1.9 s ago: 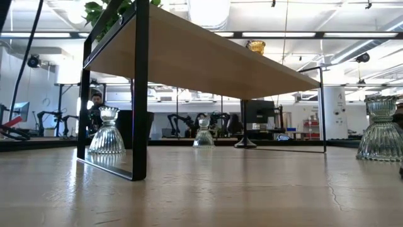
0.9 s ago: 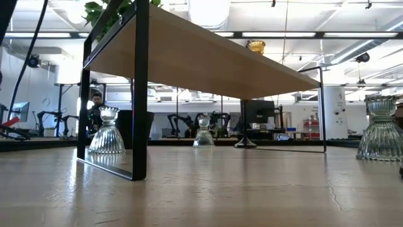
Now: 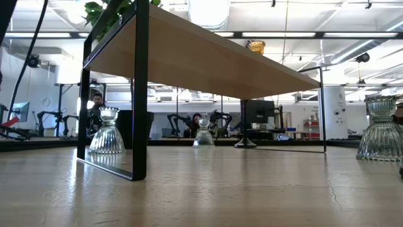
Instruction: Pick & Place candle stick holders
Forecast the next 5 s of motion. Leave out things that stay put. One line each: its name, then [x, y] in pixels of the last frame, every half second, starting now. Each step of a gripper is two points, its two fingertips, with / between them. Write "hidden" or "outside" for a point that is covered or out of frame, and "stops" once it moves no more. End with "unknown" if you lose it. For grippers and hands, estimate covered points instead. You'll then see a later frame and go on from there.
amber glass candle holder: hidden hidden hidden hidden [306, 5] [306, 37] [300, 47] [297, 54] [296, 57] [294, 60] [294, 61]
robot's right gripper: outside outside outside outside outside [295, 29]/[298, 33] [290, 39]/[293, 43] [286, 47]/[289, 51] [283, 52]/[286, 56] [283, 56]/[286, 59] [282, 57]/[286, 60]

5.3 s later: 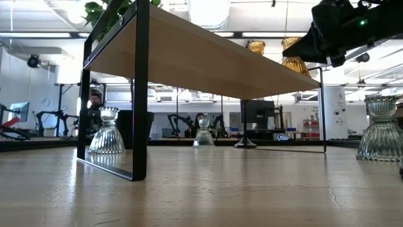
robot's right gripper: [282, 56]/[286, 59] [281, 56]/[286, 60] [276, 40]/[283, 44] outside/[281, 1] outside outside outside outside outside outside/[236, 1] [221, 45]/[221, 46]

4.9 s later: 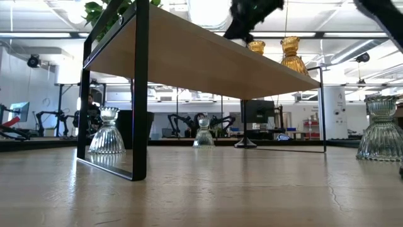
clear glass candle holder: [204, 133] [204, 133] [204, 133] [204, 133] [204, 133] [205, 133] [207, 133] [209, 133] [208, 133] [208, 115] [215, 53]
robot's right gripper: [224, 36]/[224, 38] [214, 66]/[215, 68] [207, 76]/[208, 77] [203, 92]/[204, 93] [207, 101]/[209, 102] [202, 107]/[206, 110] [202, 110]/[205, 112] [207, 120]/[212, 122] [208, 121]/[208, 121] [209, 102]/[210, 103] [217, 48]/[218, 49]

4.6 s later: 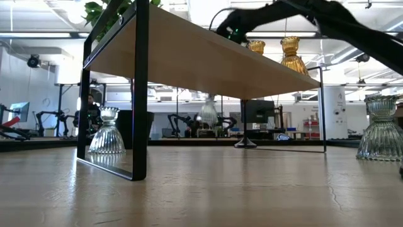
clear glass candle holder: [208, 111] [216, 39] [224, 1] hidden hidden hidden hidden hidden hidden hidden hidden
robot's right gripper: [210, 96]/[210, 96] [221, 31]/[221, 31] outside outside outside outside outside outside outside outside outside

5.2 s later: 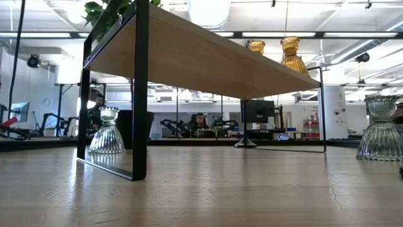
clear glass candle holder: hidden hidden hidden hidden hidden [159, 0] [154, 1] [150, 1] [144, 3] [135, 5] [128, 7]
robot's left gripper: outside outside outside outside outside outside outside outside outside [146, 7]/outside [142, 19]/[138, 9]

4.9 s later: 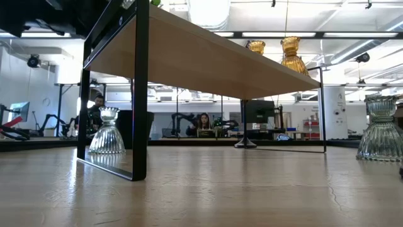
robot's left gripper: [143, 17]/[139, 8] [141, 19]/[136, 9] [141, 21]/[136, 9] [141, 23]/[136, 10] [140, 29]/[134, 13] [136, 22]/outside [116, 25]/[104, 3] [95, 75]/[90, 67] [85, 116]/[85, 109] [92, 114]/[92, 110] [100, 117]/[101, 113]

